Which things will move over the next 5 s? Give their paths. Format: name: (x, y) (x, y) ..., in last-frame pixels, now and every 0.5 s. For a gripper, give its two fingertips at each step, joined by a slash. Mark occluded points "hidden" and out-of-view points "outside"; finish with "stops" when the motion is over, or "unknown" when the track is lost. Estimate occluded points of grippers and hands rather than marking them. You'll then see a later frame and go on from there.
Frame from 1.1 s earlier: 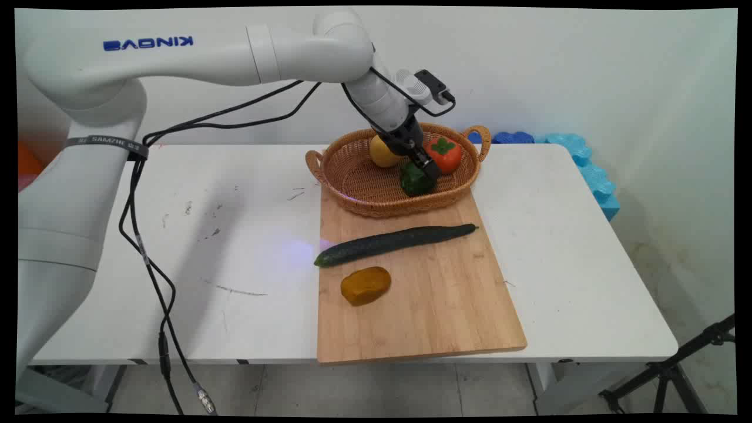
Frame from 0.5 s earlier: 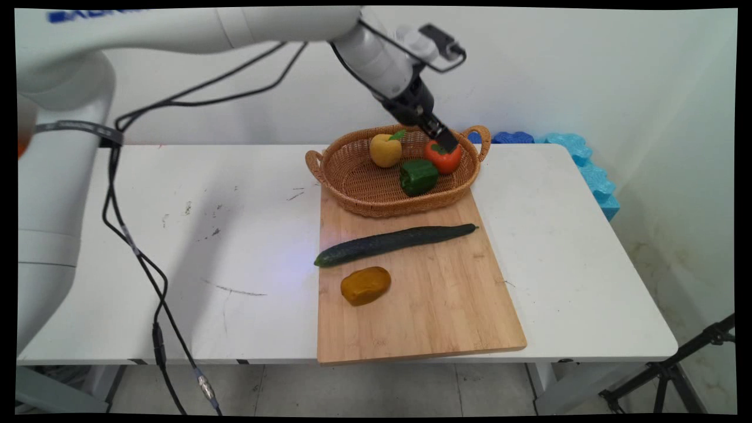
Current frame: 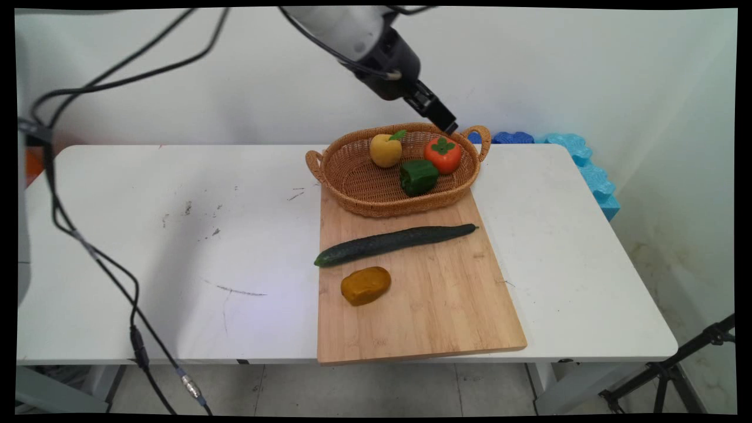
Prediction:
brown kiwi fruit: (365, 286) (365, 286) (365, 286) (365, 286) (365, 286) (366, 285) (366, 278) (366, 256) (365, 233) (365, 179) (360, 153)
black robot gripper: (452, 130)/(439, 118) (405, 172)/(388, 141) (363, 218)/(347, 177) (348, 261)/(335, 219) (356, 285)/(343, 246) (365, 295)/(352, 265) (368, 290)/(358, 264) (369, 266)/(360, 241) (370, 242)/(362, 218) (371, 186)/(363, 166) (368, 159)/(360, 143)

